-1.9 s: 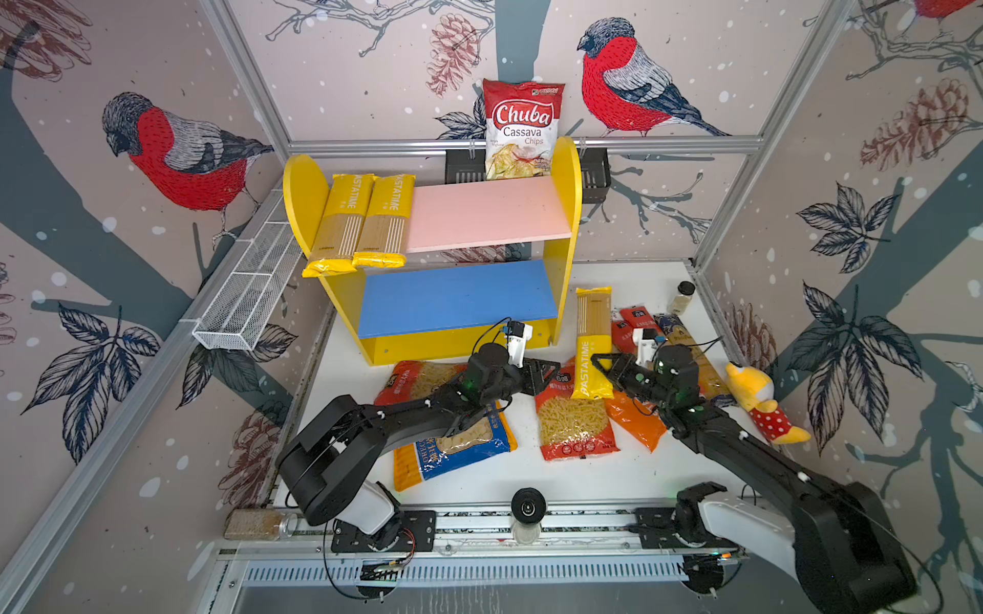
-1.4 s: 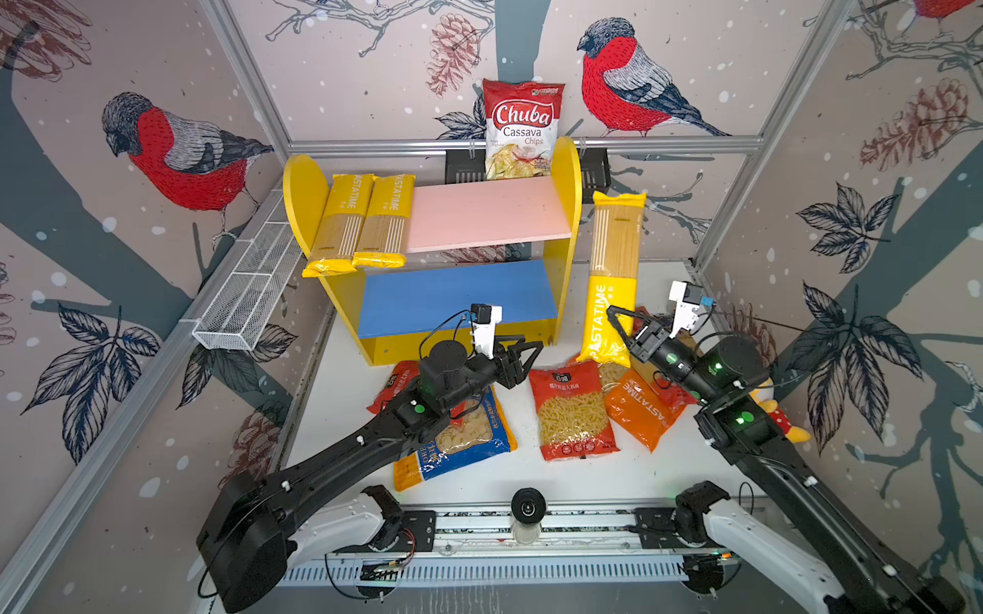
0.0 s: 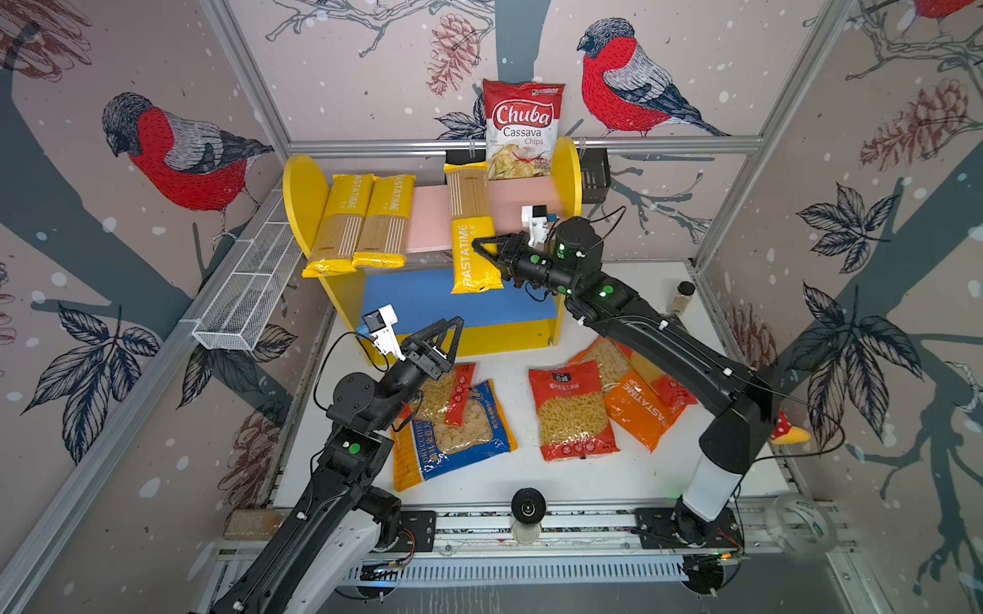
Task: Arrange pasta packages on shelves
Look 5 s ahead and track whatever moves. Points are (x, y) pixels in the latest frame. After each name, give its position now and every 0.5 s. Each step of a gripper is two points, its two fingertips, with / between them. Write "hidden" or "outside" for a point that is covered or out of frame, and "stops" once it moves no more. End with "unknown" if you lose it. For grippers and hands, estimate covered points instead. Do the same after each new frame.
yellow spaghetti pack: (472, 227) (464, 232) (465, 229) (458, 223) (433, 224) (428, 220) stops
robot's left gripper: (446, 320)/(460, 319) (466, 288)/(477, 287) (470, 268)/(476, 263) (459, 255)/(460, 253) (432, 259)/(432, 258) (428, 256)/(429, 254) (429, 250)/(429, 249) (429, 267)/(440, 254) (481, 321)/(507, 324) (507, 367)/(534, 379) (526, 373)/(551, 387)
robot's right gripper: (473, 241)/(475, 246) (465, 236)/(471, 251) (486, 247)/(492, 263) (509, 267)/(518, 280) (510, 275)/(519, 288) (508, 278)/(517, 289) (507, 282)/(516, 294) (506, 288)/(516, 299) (521, 319)/(534, 329) (570, 352)/(587, 363) (651, 349)/(671, 367)

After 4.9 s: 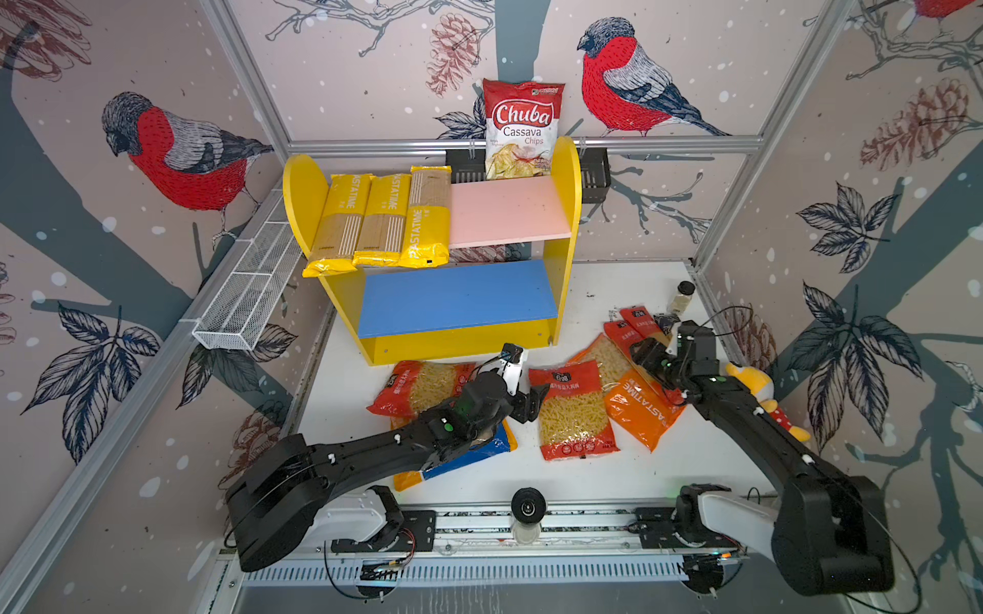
red spaghetti pack: (645, 365) (645, 365) (635, 364) (634, 363) (628, 360) (620, 359) (605, 364) (598, 372) (580, 374) (548, 378) (541, 384)
robot's left gripper: (523, 372)/(548, 386) (532, 373)/(557, 387) (534, 374)/(558, 388) (545, 374)/(569, 388) (549, 378)/(572, 391) (549, 375)/(573, 387) (540, 368)/(565, 378) (517, 357)/(541, 359) (510, 351)/(531, 348) (525, 348)/(539, 345) (538, 348)/(542, 348)
robot's right gripper: (631, 348)/(650, 363) (668, 360)/(691, 384) (623, 368)/(647, 386) (638, 349)/(659, 369) (625, 355)/(638, 366) (625, 354)/(629, 356) (607, 365)/(609, 366) (597, 372)/(599, 373) (588, 375)/(590, 375) (554, 379)/(555, 379) (549, 373)/(554, 372)

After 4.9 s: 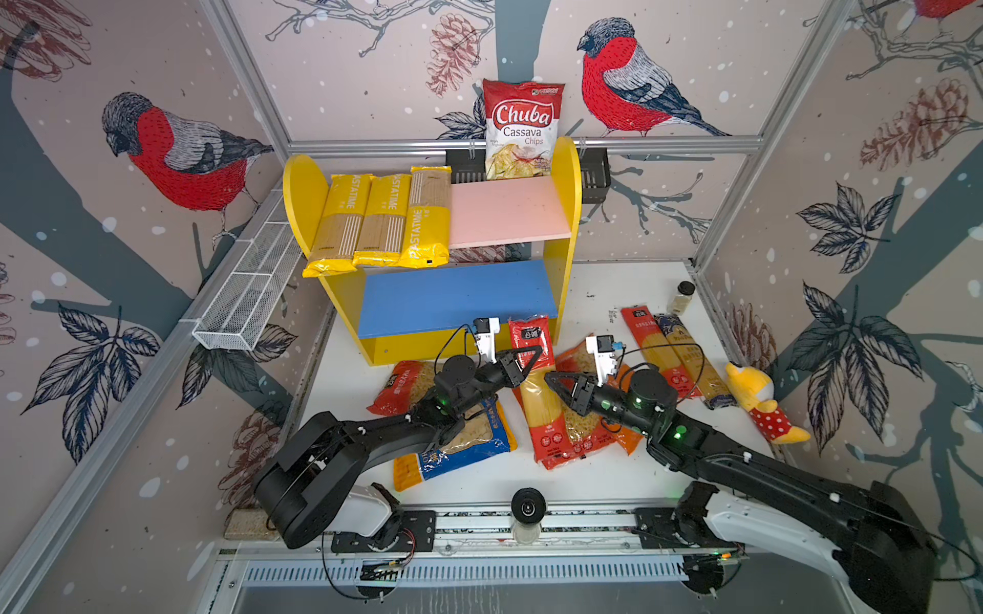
red spaghetti pack: (541, 387) (542, 371) (541, 356) (542, 348) (540, 344) (534, 338) (533, 315) (522, 287) (511, 263) (498, 251) (485, 234)
robot's left gripper: (537, 349)/(540, 348) (545, 330)/(548, 331) (549, 318)/(552, 320) (546, 305)/(549, 308) (546, 305)/(549, 307) (532, 294)/(538, 300) (519, 308)/(529, 318) (517, 337)/(525, 344) (517, 322)/(520, 324) (512, 304)/(515, 305) (495, 276)/(497, 273)
robot's right gripper: (546, 375)/(550, 374) (568, 369)/(581, 366) (553, 387)/(563, 377) (550, 385)/(557, 366) (539, 366)/(543, 357) (536, 355)/(537, 350) (531, 330)/(532, 326) (515, 284)/(516, 282) (509, 275)/(510, 274) (509, 261)/(513, 259) (531, 272)/(536, 269)

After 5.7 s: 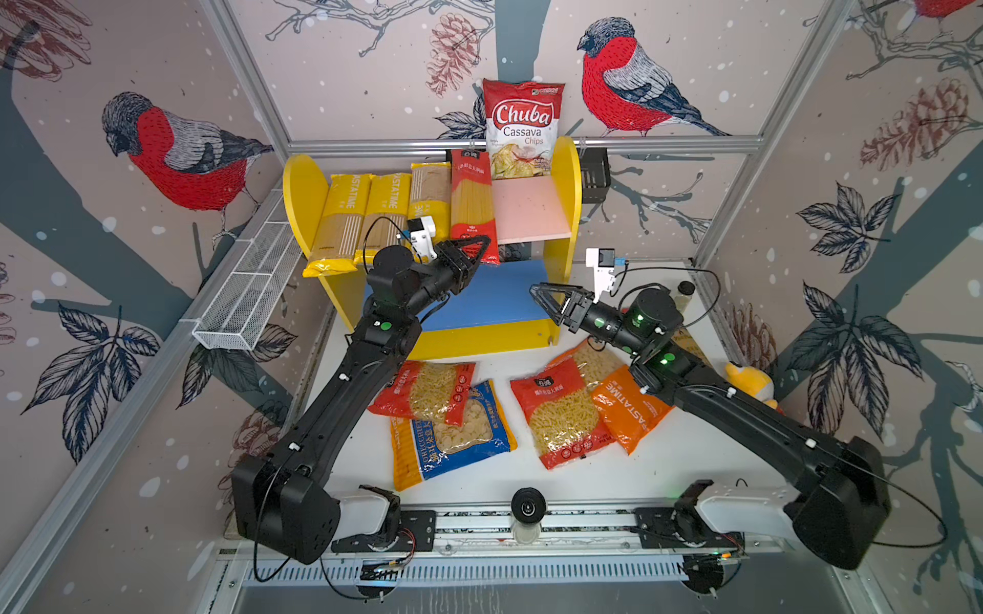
red spaghetti pack: (662, 352) (662, 352) (662, 352) (662, 352) (662, 352) (662, 352) (662, 352) (660, 352) (652, 349) (647, 346) (643, 343)
robot's left gripper: (486, 243)/(487, 238) (478, 248)/(480, 234) (477, 263)/(479, 255) (476, 259)/(480, 249) (487, 280)/(501, 273) (535, 333)/(558, 344) (556, 366)/(578, 378) stops
robot's right gripper: (531, 288)/(539, 286) (531, 291)/(538, 290) (526, 295)/(534, 293) (526, 298)/(535, 295) (546, 302)/(556, 302) (599, 318)/(613, 327) (639, 336)/(670, 355) (647, 346)/(678, 360) (632, 341)/(661, 356) (633, 346)/(654, 353) (640, 341)/(647, 344)

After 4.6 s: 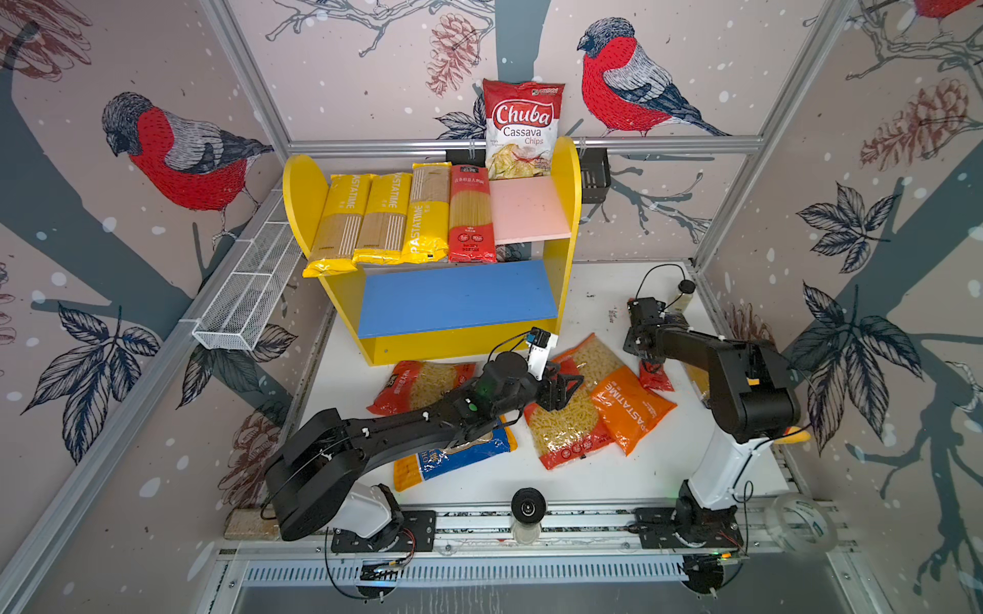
red spaghetti pack: (647, 345) (642, 342) (612, 360) (592, 377) stops
robot's left gripper: (562, 367)/(583, 379) (561, 367)/(582, 379) (543, 362)/(563, 367) (546, 364)/(566, 367) (571, 373)/(589, 376) (574, 386)/(588, 388) stops
robot's right gripper: (636, 345)/(652, 351) (638, 340)/(645, 343) (608, 352)/(615, 353) (571, 370)/(594, 377) (599, 379)/(620, 392) (595, 382)/(608, 392) (595, 388)/(611, 400) (589, 389)/(599, 398) stops

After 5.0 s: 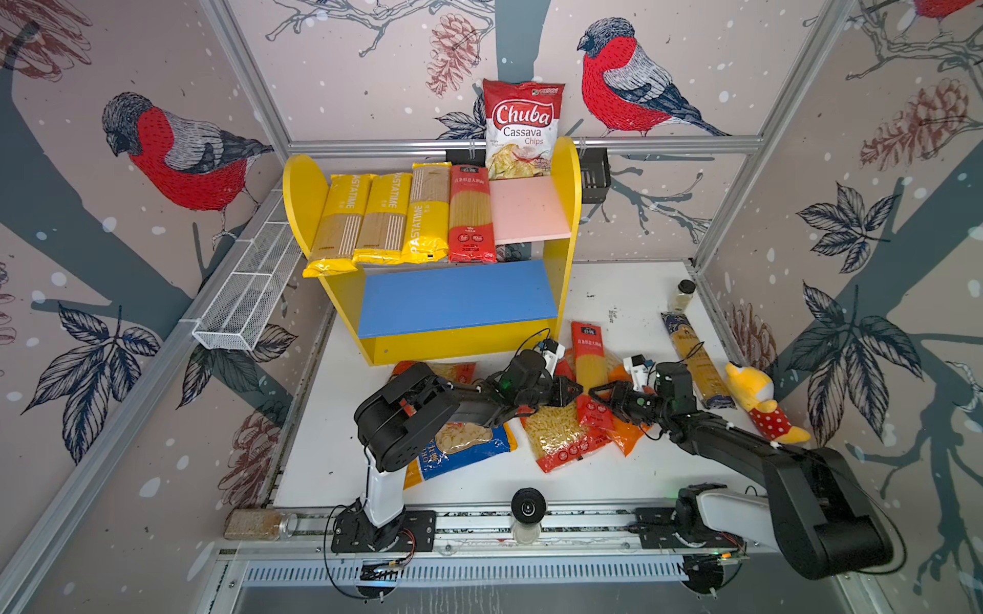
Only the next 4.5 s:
red spaghetti pack: (593, 378) (596, 370) (599, 362) (616, 332) (596, 328) (579, 332) (574, 338) (571, 338) (561, 309) (557, 297)
robot's left gripper: (580, 390)/(583, 391) (577, 385)/(584, 386) (570, 365)/(579, 365) (560, 337)/(577, 343) (561, 314)/(581, 328) (569, 321)/(582, 332) (573, 323)/(580, 329) (575, 329)/(579, 334) (561, 289)/(566, 292) (559, 286)/(562, 289)
robot's right gripper: (590, 392)/(596, 399) (592, 390)/(595, 393) (596, 382)/(599, 384) (612, 362)/(614, 362) (598, 365)/(599, 361) (578, 373)/(580, 370) (575, 372)/(577, 368) (577, 369)/(582, 362) (577, 367)/(585, 354) (572, 366)/(574, 355)

